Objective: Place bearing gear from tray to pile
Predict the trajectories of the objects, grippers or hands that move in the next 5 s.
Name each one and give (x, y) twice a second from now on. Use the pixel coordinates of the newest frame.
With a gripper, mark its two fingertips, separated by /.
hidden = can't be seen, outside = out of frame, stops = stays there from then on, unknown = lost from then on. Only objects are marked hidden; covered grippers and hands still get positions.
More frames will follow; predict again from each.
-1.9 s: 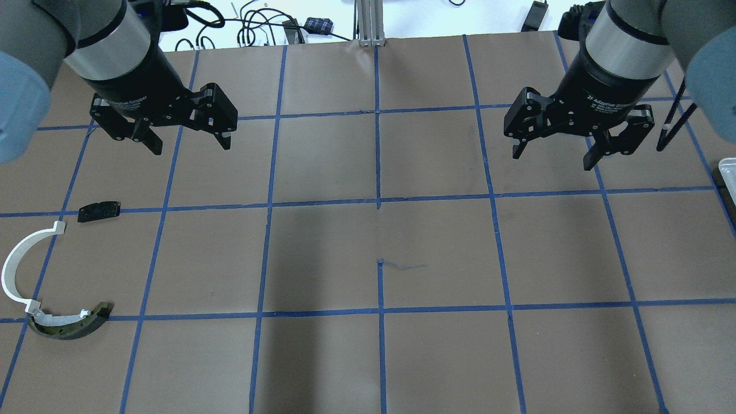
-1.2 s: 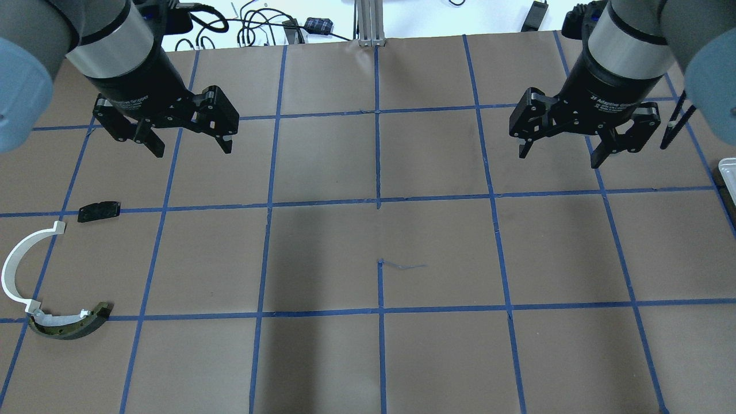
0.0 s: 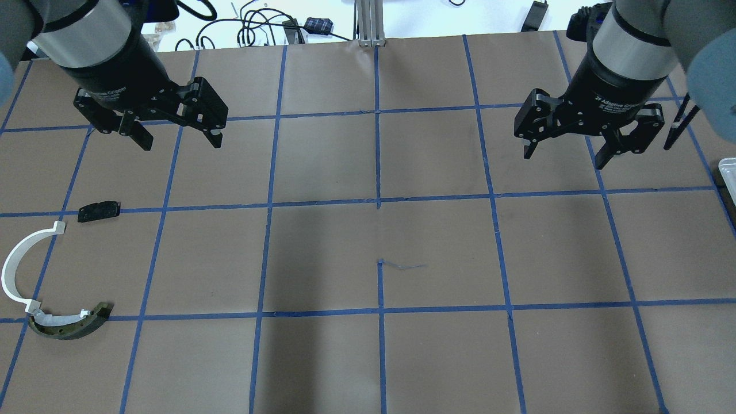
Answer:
robot's left gripper: (154, 145)/(217, 143) (138, 145)/(203, 144) (140, 145)/(204, 142) (137, 144)/(202, 140) (135, 147)/(200, 142) (137, 146)/(201, 142) (142, 140)/(205, 134) (143, 130)/(206, 125) (147, 132)/(211, 128) (150, 139)/(214, 135) (146, 139)/(210, 136)
robot's right gripper: (530, 155)/(597, 164) (574, 148)/(640, 157) (681, 151)/outside outside outside outside outside outside outside outside outside

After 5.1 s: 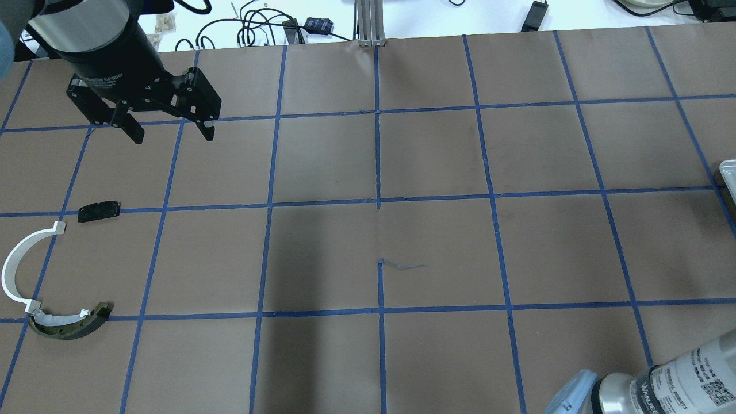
small black bearing gear: hidden hidden (606, 147) (487, 153) (395, 192) (367, 225) (365, 234) stops
robot's left gripper: (145, 138)/(209, 135) (145, 138)/(210, 135) (146, 140)/(210, 136) (145, 136)/(209, 133) (144, 134)/(208, 132) (144, 139)/(208, 137) (145, 140)/(209, 138) (200, 158)/(259, 154) (313, 197)/(361, 195) (339, 221)/(382, 222) (343, 225)/(385, 225)
robot's right gripper: outside outside (639, 152)/(643, 144) (492, 155)/(501, 151) (390, 196)/(400, 194) (366, 231)/(377, 230) (357, 223)/(388, 223) (456, 165)/(499, 165) (621, 143)/(670, 145) outside outside

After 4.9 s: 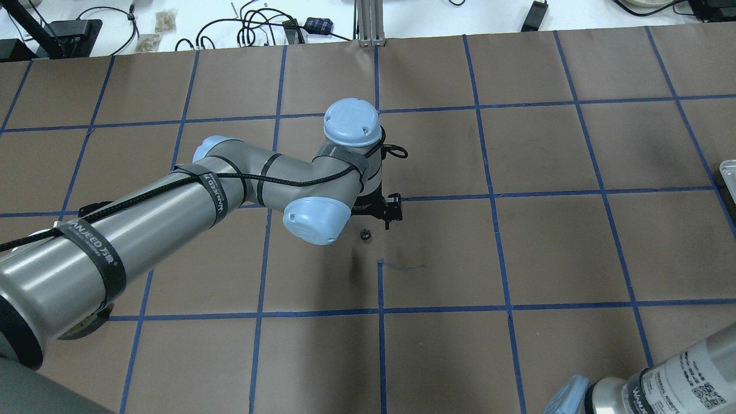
small black bearing gear: (365, 235) (365, 235) (365, 235) (364, 233) (356, 223) (297, 211) (156, 207) (110, 228) (109, 250) stops
small black bearing gear: hidden hidden hidden hidden hidden hidden (689, 143) (561, 140) (388, 199) (369, 224) (368, 225)
robot's left gripper: (343, 224)/(385, 225) (341, 228)/(381, 228) (342, 232)/(380, 231) (355, 232)/(370, 232) (350, 214)/(359, 214) (268, 194)/(277, 193) (153, 200)/(162, 201) (103, 230)/(111, 231) (96, 237)/(108, 238) (86, 204)/(118, 205) (163, 185)/(201, 180)
robot's right gripper: outside outside outside outside outside outside (699, 143)/(712, 145) (503, 146)/(513, 151) (389, 200)/(398, 205) (370, 225)/(380, 232) (397, 168)/(434, 190)

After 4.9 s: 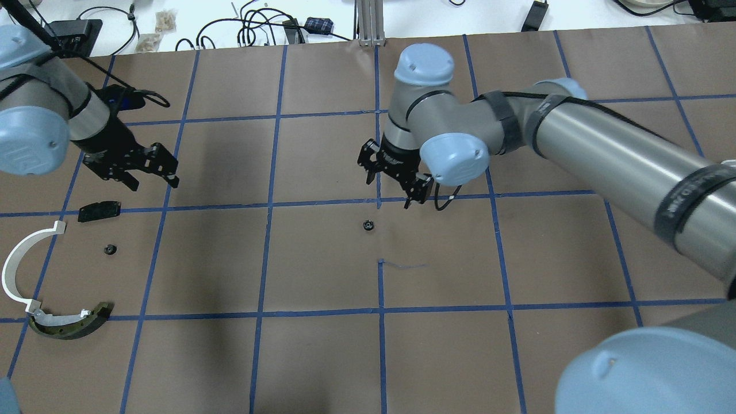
small black bearing gear: (368, 225) (368, 225) (368, 225) (368, 225) (368, 225) (368, 225) (289, 198) (163, 206) (121, 228) (125, 232) (127, 237)
robot's left gripper: (151, 186)/(189, 182) (267, 187)/(307, 180) (337, 217)/(374, 211) (349, 227)/(385, 222) (352, 227)/(386, 222) (362, 219)/(372, 218) (287, 189)/(298, 189) (155, 206)/(165, 208) (118, 226)/(127, 227) (121, 231)/(130, 232) (124, 236)/(132, 237)
robot's right gripper: (386, 176)/(422, 198) (506, 130)/(554, 149) (565, 138)/(627, 153) (544, 146)/(606, 160) (526, 154)/(587, 165) (526, 154)/(588, 165) (528, 150)/(590, 161) (530, 148)/(594, 159) stops

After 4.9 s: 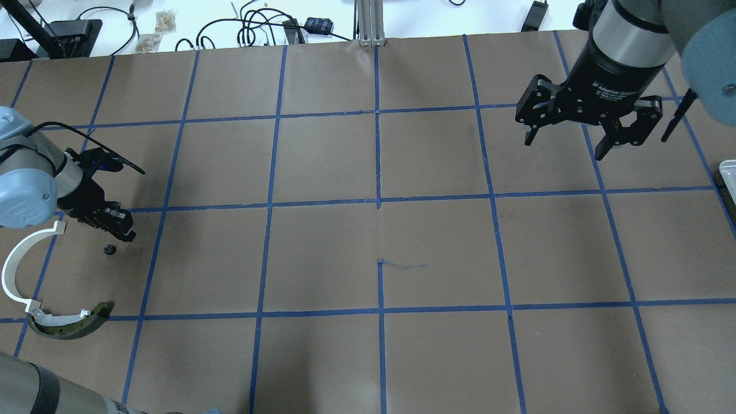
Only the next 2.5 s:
robot's left gripper: (124, 236)/(133, 237) (123, 237)/(131, 238) (119, 240)/(128, 242) (111, 240)/(130, 242) (120, 202)/(154, 204) (174, 142)/(226, 143)

